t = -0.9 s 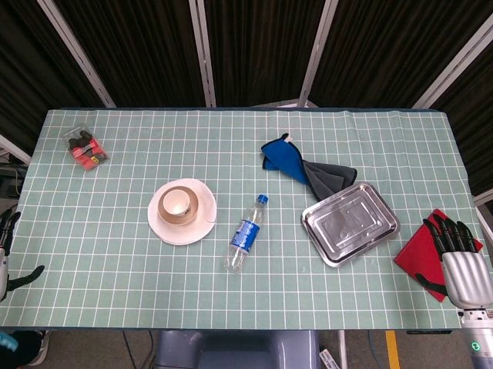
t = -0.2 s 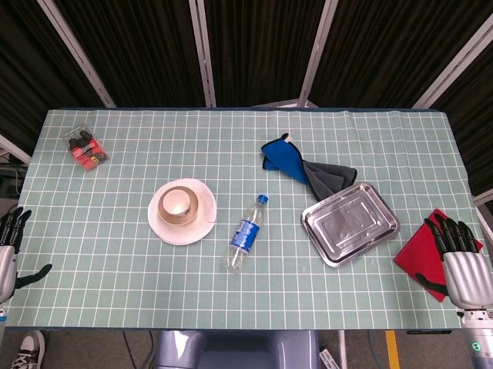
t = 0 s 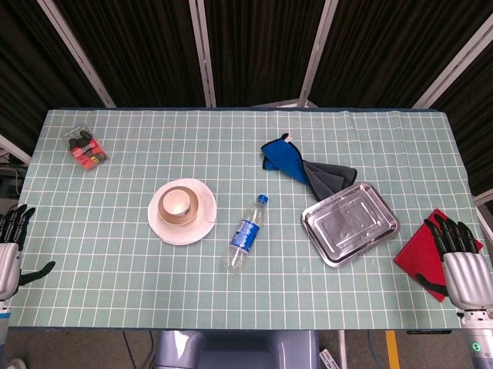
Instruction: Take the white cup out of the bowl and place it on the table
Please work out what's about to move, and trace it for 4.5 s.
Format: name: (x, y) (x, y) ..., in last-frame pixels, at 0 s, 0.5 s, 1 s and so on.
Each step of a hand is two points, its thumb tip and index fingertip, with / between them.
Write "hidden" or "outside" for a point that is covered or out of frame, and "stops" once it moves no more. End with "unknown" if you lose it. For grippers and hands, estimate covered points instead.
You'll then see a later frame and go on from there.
white cup: (177, 204) (177, 204) (177, 204) (177, 204) (177, 199) (146, 193) (114, 197) (126, 200) (124, 208) (124, 208)
left robot hand: (54, 263)/(34, 208) (105, 234)/(101, 202) (149, 217)/(152, 201) (167, 215)/(168, 203) (167, 207)/(169, 202) (136, 203)/(138, 200) (104, 208)/(106, 204) (117, 209)/(119, 206) (119, 223)/(121, 202) (100, 234)/(91, 184)
right robot hand: (417, 275)/(425, 220) (418, 273)/(429, 218) (421, 271)/(434, 215) (426, 270)/(441, 213) (426, 270)/(441, 213) (423, 271)/(439, 214) (420, 272)/(434, 216) (421, 271)/(434, 215) (421, 271)/(436, 215) (418, 274)/(429, 218)

